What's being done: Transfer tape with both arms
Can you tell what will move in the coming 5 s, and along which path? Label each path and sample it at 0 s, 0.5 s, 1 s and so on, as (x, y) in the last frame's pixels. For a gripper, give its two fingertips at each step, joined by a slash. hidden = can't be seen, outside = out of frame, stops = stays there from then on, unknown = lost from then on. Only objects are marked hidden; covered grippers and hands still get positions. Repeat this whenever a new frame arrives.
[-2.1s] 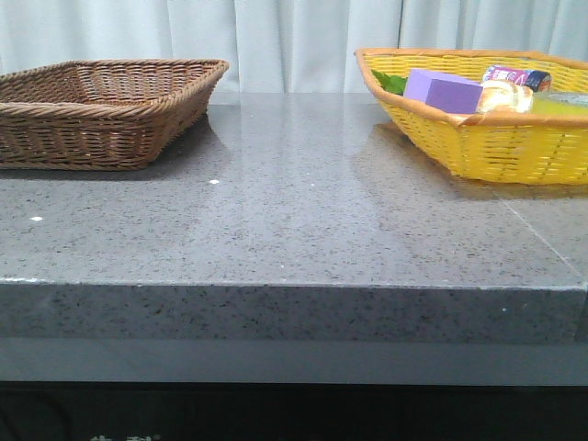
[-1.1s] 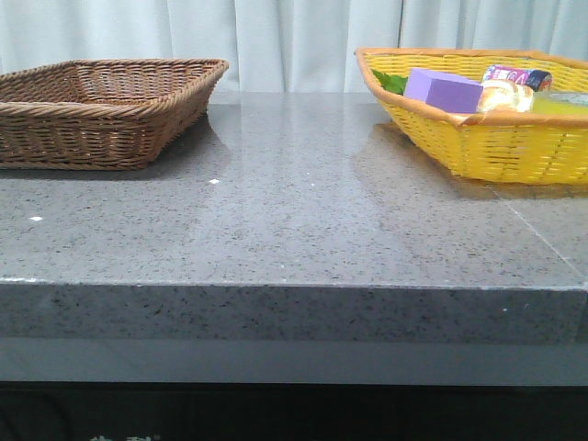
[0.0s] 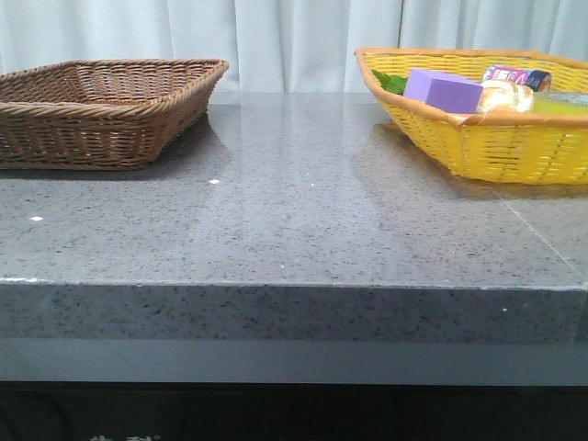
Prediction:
yellow tape roll: (575, 116) (575, 116) (575, 116) (575, 116) (574, 110) (572, 104) (569, 97) (452, 56) (334, 15) (292, 93) (293, 140)
robot's right gripper: outside outside outside outside outside outside outside outside outside (315, 78)/(334, 75) (312, 139)/(337, 133)

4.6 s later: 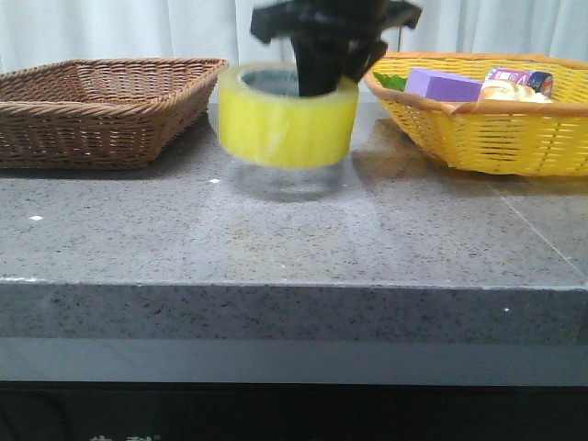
yellow tape roll: (288, 116) (294, 147) (297, 159) (297, 159) (297, 159) (297, 159) (297, 159) (297, 159) (297, 159) (297, 159) (302, 121)
robot's left gripper: outside outside outside outside outside outside outside outside (306, 77)/(346, 86) (316, 169)/(352, 185) (332, 143)/(345, 148)
robot's right gripper: (313, 103)/(331, 100) (309, 139)/(339, 131) (282, 44)/(319, 45) outside outside stops

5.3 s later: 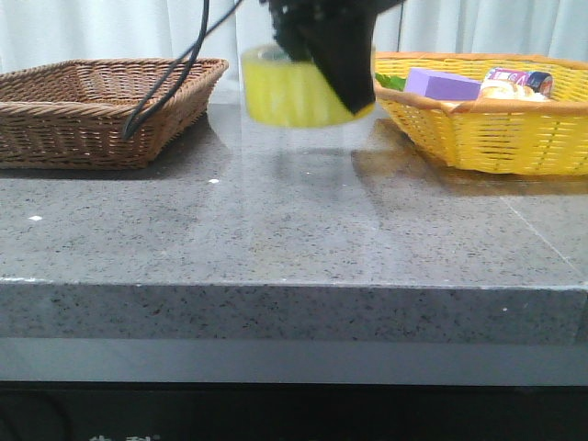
yellow tape roll: (308, 85) (236, 27) (91, 23) (92, 53) (93, 82) (94, 100) stops
robot's left gripper: (330, 93)/(344, 98) (263, 31)/(276, 35) (121, 26)/(135, 30) (111, 75)/(124, 78) (107, 76)/(137, 82) outside outside outside stops

